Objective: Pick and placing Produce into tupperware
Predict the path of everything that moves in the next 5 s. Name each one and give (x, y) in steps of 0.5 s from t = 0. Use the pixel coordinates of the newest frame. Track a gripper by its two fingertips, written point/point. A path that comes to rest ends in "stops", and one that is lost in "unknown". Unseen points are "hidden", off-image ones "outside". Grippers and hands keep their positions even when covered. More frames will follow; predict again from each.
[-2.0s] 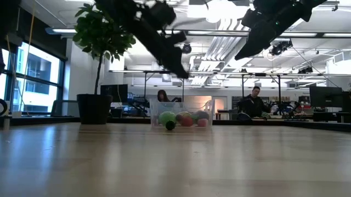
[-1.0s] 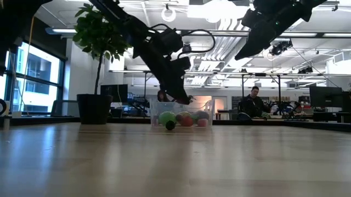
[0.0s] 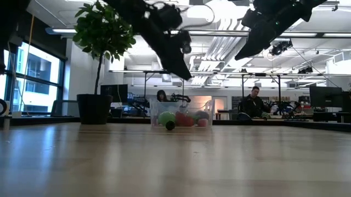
robot's left gripper: (190, 74)/(192, 73) (172, 69)/(171, 65) (167, 88)/(168, 86) (172, 104)/(175, 103) (174, 112)/(177, 112) (175, 117)/(178, 118) stops

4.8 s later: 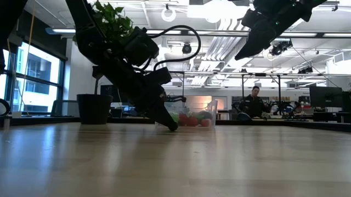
dark green vegetable: (173, 126) (173, 126) (173, 126) (173, 126) (175, 121) (180, 112) (184, 104) (188, 108) (189, 115) (188, 113) (188, 112)
robot's left gripper: (175, 119)/(176, 119) (175, 119)/(177, 119) (175, 118)/(177, 119) (175, 118)/(177, 118) (185, 100)/(187, 99) (191, 58)/(194, 57) (187, 94)/(189, 94) (187, 96)/(189, 96) (183, 99)/(185, 99) (181, 102)/(182, 102) (181, 102)/(183, 102)

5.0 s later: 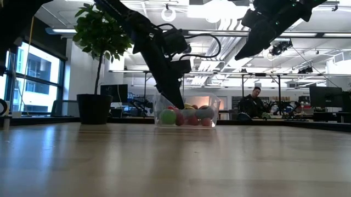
robot's left gripper: (181, 102)/(183, 102) (182, 102)/(184, 102) (186, 94)/(188, 94) (187, 92)/(189, 92) (189, 59)/(189, 59) outside outside outside (93, 6)/(93, 6) (83, 1)/(83, 1) (90, 14)/(90, 14)

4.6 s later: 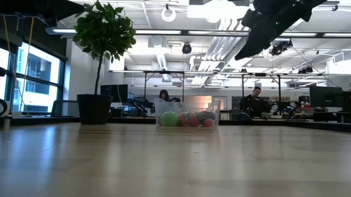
robot's left gripper: (83, 2)/(83, 2) (92, 20)/(92, 20) (96, 48)/(96, 48) stops
robot's right gripper: (235, 59)/(235, 60) (235, 59)/(235, 60) (235, 59)/(235, 60) (232, 56)/(232, 56) (228, 51)/(229, 52) (216, 22)/(217, 25) outside outside outside outside (278, 21)/(278, 21)

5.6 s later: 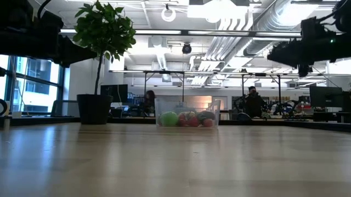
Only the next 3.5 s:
robot's right gripper: (267, 57)/(267, 57) (267, 67)/(267, 67) stops

